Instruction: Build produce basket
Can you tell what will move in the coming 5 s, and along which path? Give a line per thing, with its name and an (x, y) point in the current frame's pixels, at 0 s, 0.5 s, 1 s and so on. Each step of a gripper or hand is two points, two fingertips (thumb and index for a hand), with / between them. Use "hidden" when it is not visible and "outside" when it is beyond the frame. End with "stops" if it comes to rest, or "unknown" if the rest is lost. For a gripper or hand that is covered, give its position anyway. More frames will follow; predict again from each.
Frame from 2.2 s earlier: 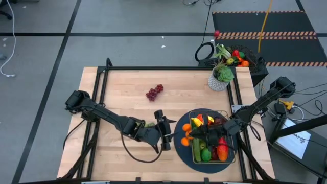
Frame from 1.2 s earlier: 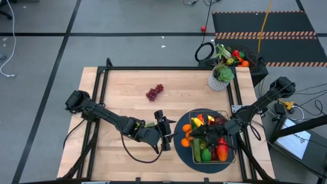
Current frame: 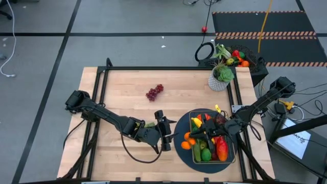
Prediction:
cluster of oranges: (188, 141) (198, 144) (212, 140) stops
robot's left gripper: (177, 122)/(179, 132) (177, 123)/(179, 133) (177, 123)/(179, 133) (177, 123)/(179, 133) (174, 124)/(176, 134) (166, 126)/(167, 136) (158, 129)/(160, 138) (152, 130)/(154, 139) (150, 128)/(151, 137) (153, 124)/(153, 133) (147, 130)/(146, 137)
robot's right gripper: (189, 136)/(189, 135) (198, 138)/(198, 138) (212, 135)/(211, 134) (213, 134)/(213, 131) (214, 141)/(211, 135) (207, 138)/(205, 131) (206, 137)/(204, 129) (205, 134)/(204, 126) stops

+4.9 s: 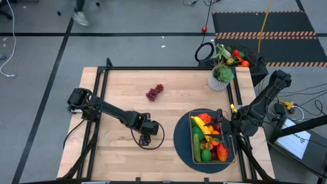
green grape bunch: hidden hidden hidden hidden (160, 117) (163, 116) (163, 121) (169, 121) (169, 125) (168, 134) (170, 137)
small round red fruit: (204, 29) (204, 29) (204, 29) (204, 29) (204, 29) (204, 29) (204, 29) (204, 29) (196, 20) hidden hidden
grey office chair: (75, 1) (80, 4) (89, 6) (103, 9) (119, 11) (139, 14) (154, 16) (163, 18) (165, 19) (153, 18) (127, 14)
human hand: outside outside outside outside outside outside (201, 8)/(202, 11) (202, 30)/(205, 32) (194, 20)/(197, 22) outside outside
robot's left gripper: (150, 128)/(149, 136) (141, 136)/(141, 139) (141, 138)/(141, 139) (152, 132)/(152, 133) (161, 118)/(161, 118) (165, 117)/(165, 117) (164, 122)/(164, 122) (169, 122)/(169, 122) (170, 124)/(170, 125) (170, 132)/(170, 133) (170, 138)/(170, 138)

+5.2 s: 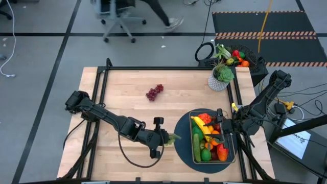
green grape bunch: (170, 139) (175, 134) (178, 130) (177, 131) (178, 132) (187, 132) (195, 137) (200, 145) (203, 155) (203, 156) (206, 154)
grey office chair: (117, 12) (98, 7) (85, 3) (81, 1) hidden hidden hidden hidden hidden hidden hidden
robot's left gripper: (170, 137)/(170, 138) (177, 133)/(177, 134) (178, 132)/(178, 133) (178, 132)/(178, 133) (178, 131)/(178, 134) (170, 121)/(170, 130) (163, 119)/(163, 127) stops
robot's right gripper: (205, 135)/(204, 127) (194, 134)/(194, 126) (182, 134)/(181, 124) (178, 134)/(177, 128) (178, 133)/(178, 132) (187, 129)/(187, 129) (203, 134)/(203, 133) (210, 147)/(210, 147) (205, 153)/(205, 152) (203, 154)/(203, 154) (212, 151)/(212, 151)

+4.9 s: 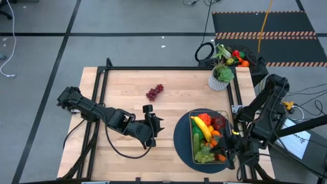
red grape bunch: (154, 93) (154, 93) (154, 93) (154, 93) (154, 93) (154, 93) (154, 93) (154, 93) (156, 92) (158, 92) (165, 97)
robot's left gripper: (163, 120)/(164, 127) (164, 120)/(164, 127) (165, 110)/(166, 118) (158, 93)/(159, 99) (146, 94)/(146, 100) (147, 93)/(147, 98) (145, 94)/(145, 97) (146, 95)/(146, 97) (147, 96)/(147, 96) (153, 97)/(153, 97) (163, 94)/(163, 94)
robot's right gripper: (210, 152)/(210, 152) (218, 149)/(217, 144) (214, 131)/(214, 123) (211, 115)/(213, 109) (208, 117)/(209, 111) (208, 116)/(209, 110) (208, 116)/(209, 110) (207, 117)/(208, 111) (207, 117)/(208, 111) (207, 116)/(208, 110) (197, 112)/(199, 106)

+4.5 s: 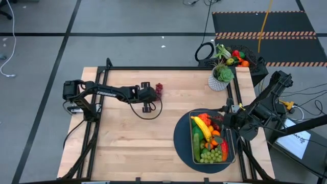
red grape bunch: (158, 92) (165, 97) (171, 103) (174, 106) (174, 105) (174, 106) (174, 113) (175, 122) (181, 125) (184, 125) (187, 124)
robot's left gripper: (153, 97)/(153, 97) (163, 94)/(163, 94) (171, 97)/(171, 97) (173, 103)/(173, 103) (174, 106)/(174, 106) (176, 105)/(176, 107) (176, 106)/(176, 114) (176, 116)/(176, 122) (173, 115)/(175, 121) (173, 115)/(174, 121) (173, 118)/(174, 123)
robot's right gripper: (207, 116)/(208, 110) (197, 112)/(199, 106) (183, 112)/(184, 106) (173, 110)/(174, 101) (172, 106)/(173, 104) (173, 106)/(173, 105) (173, 113)/(173, 113) (175, 122)/(175, 122) (180, 128)/(180, 128) (187, 125)/(187, 125) (191, 128)/(191, 128)

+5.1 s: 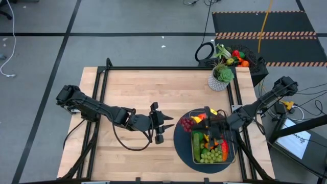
red grape bunch: (188, 124) (188, 118) (189, 109) (189, 113) (188, 123) (190, 126) (198, 135) (204, 141) (206, 139) (208, 137) (210, 136)
robot's right gripper: (191, 129)/(191, 128) (190, 123)/(190, 122) (191, 116)/(191, 116) (191, 117)/(191, 116) (190, 122)/(190, 121) (195, 124)/(195, 123) (196, 132)/(196, 132) (211, 139)/(211, 139) (209, 134)/(209, 134) (208, 134)/(208, 134) (210, 129)/(210, 128)

